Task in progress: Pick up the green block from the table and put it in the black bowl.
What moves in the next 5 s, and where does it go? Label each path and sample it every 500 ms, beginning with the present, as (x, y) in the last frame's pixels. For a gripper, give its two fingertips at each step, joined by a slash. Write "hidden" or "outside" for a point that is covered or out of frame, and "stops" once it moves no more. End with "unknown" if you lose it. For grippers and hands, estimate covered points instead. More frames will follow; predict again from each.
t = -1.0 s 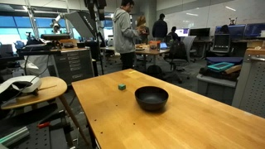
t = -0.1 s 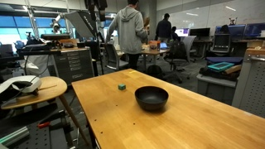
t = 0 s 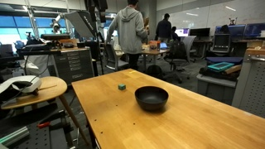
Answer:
green block: (122, 87) (122, 87) (122, 87) (122, 87) (122, 87) (122, 87) (122, 87) (122, 87) (123, 86) (124, 85) (126, 84)
gripper: (104, 22)/(95, 22) (110, 35)/(100, 36) (117, 50)/(106, 50) (118, 60)/(108, 59) (117, 68)/(108, 66) (116, 75)/(106, 73) (120, 81)/(111, 78) (124, 84)/(114, 81) (126, 86)/(117, 84) (124, 88)/(119, 87) (126, 86)/(122, 84)

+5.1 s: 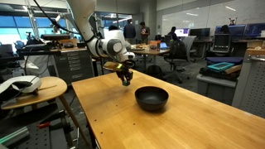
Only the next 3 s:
green block: (126, 83) (138, 77) (147, 81) (149, 89) (150, 97) (151, 101) (151, 101)
gripper: (129, 84)/(124, 83) (141, 78)/(136, 77) (150, 82)/(145, 80) (153, 91)/(148, 89) (152, 100)/(148, 96) (156, 96)/(148, 90) (153, 80)/(145, 75)

